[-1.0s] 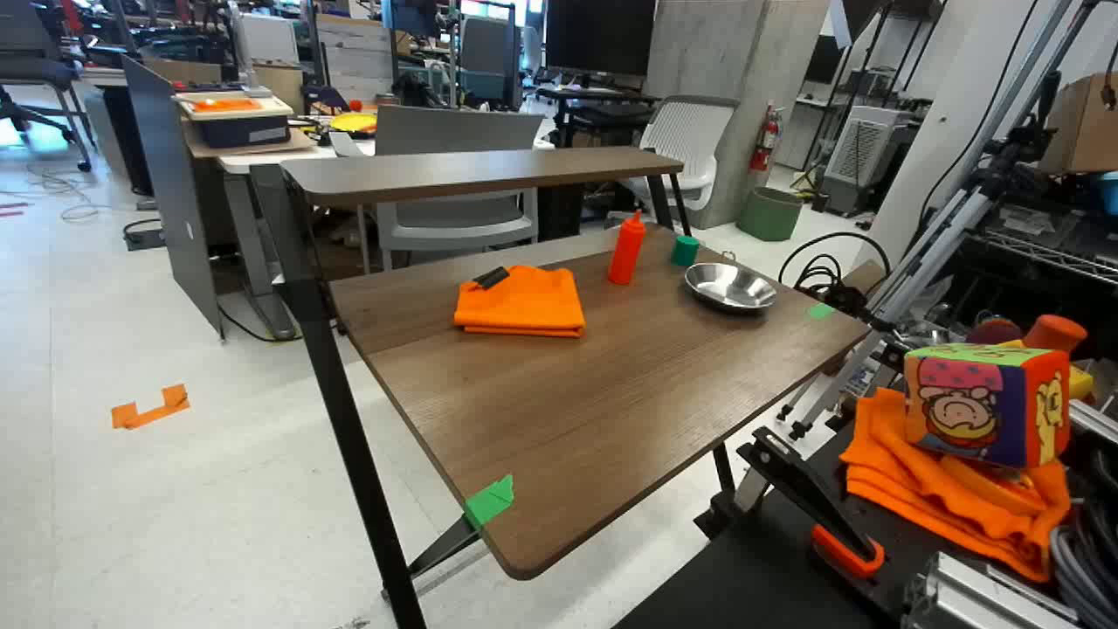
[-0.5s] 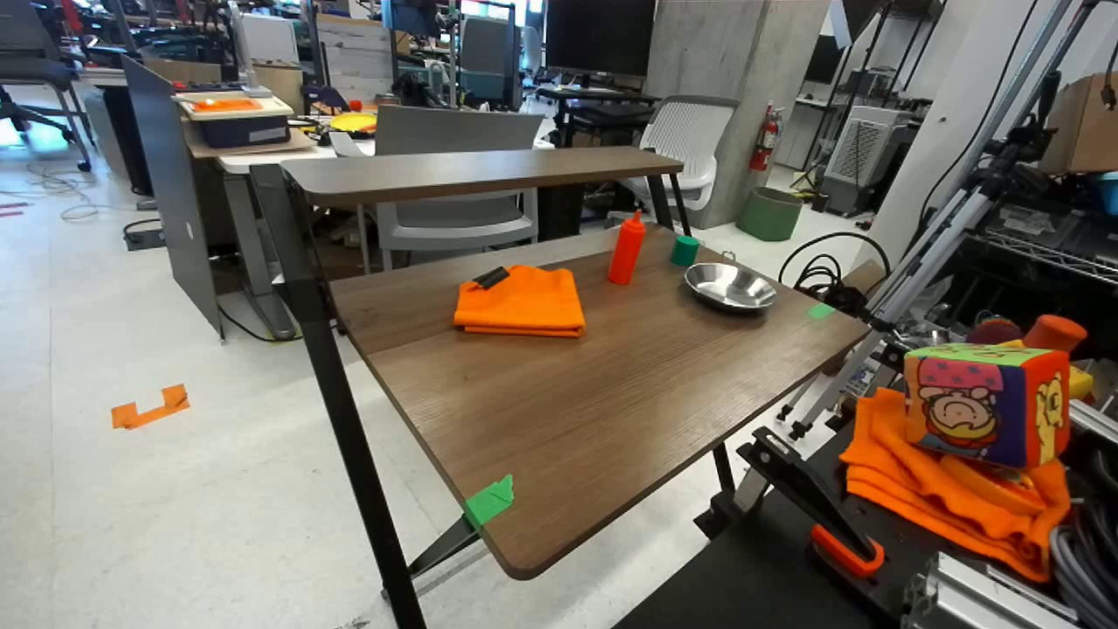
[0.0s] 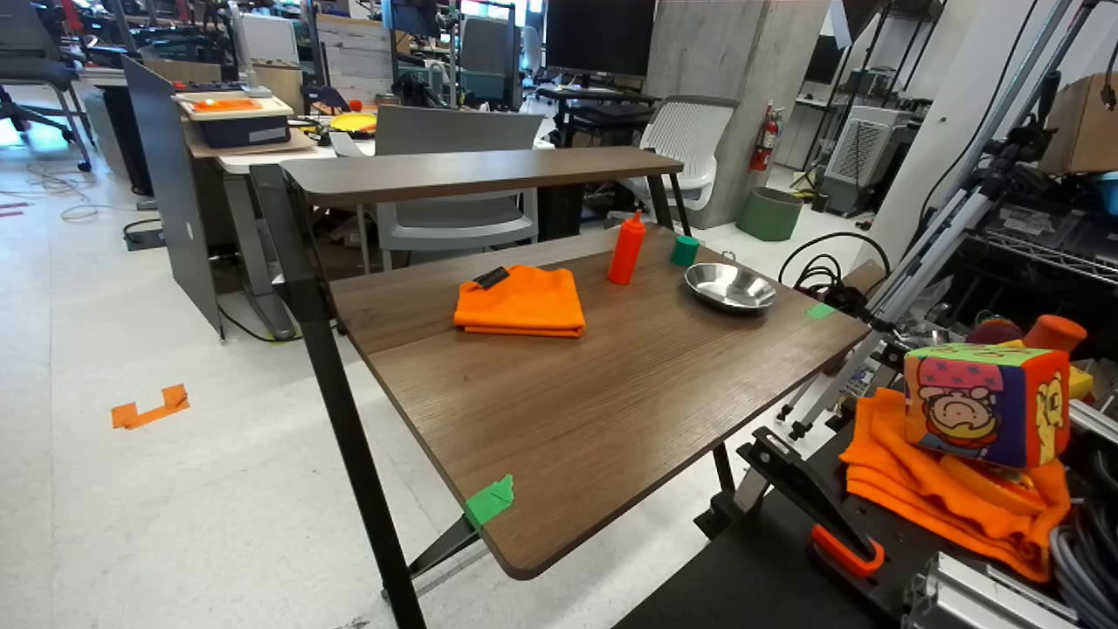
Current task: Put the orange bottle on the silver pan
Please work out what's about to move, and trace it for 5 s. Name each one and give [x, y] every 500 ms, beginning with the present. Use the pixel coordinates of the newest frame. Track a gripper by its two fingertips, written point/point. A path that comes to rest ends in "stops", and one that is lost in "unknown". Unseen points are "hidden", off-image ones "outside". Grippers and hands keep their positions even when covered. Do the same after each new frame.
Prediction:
orange squeeze bottle: [627, 250] [627, 250] [627, 250] [627, 250] [627, 250] [627, 250] [627, 250] [627, 248] [631, 213] [635, 179] [673, 171]
gripper: outside outside outside [764, 47]/[702, 38] [702, 136]/[646, 135] [679, 183]/[626, 187] [673, 211]/[621, 218] [663, 224]/[613, 234] [650, 242]/[627, 248] [646, 191]/[626, 197] [691, 156]/[669, 159]

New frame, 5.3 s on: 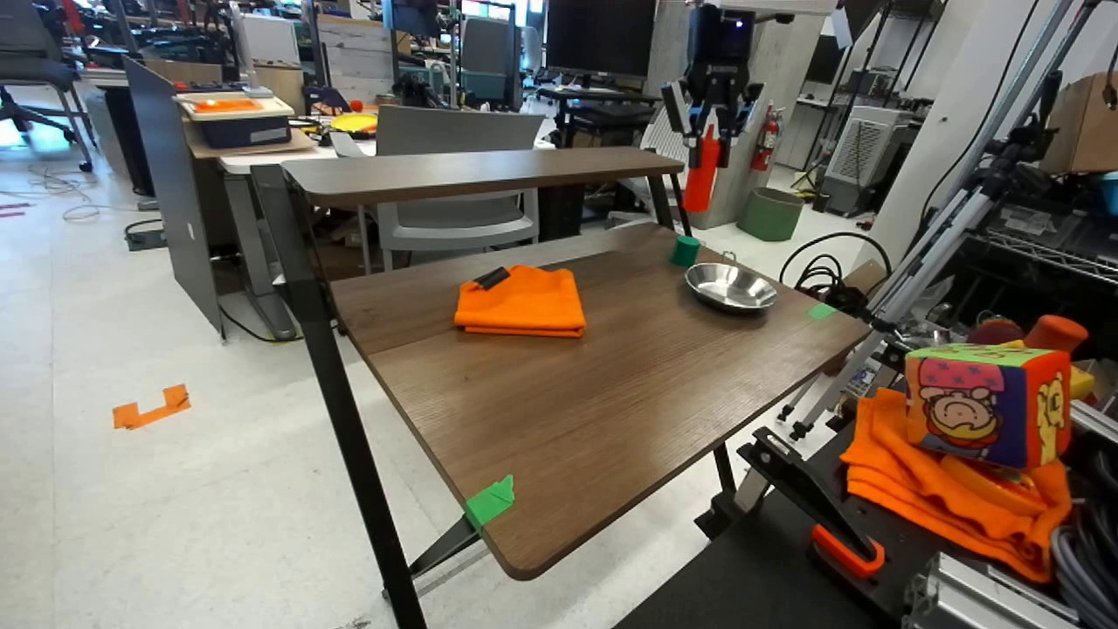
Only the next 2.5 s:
orange squeeze bottle: [702, 173] [743, 212] [751, 239] [752, 258] [745, 261] [737, 264]
gripper: [720, 167]/[696, 168] [762, 210]/[737, 209] [779, 244]/[753, 243] [765, 260]/[740, 260] [745, 259]/[720, 259] [757, 240]/[702, 241]

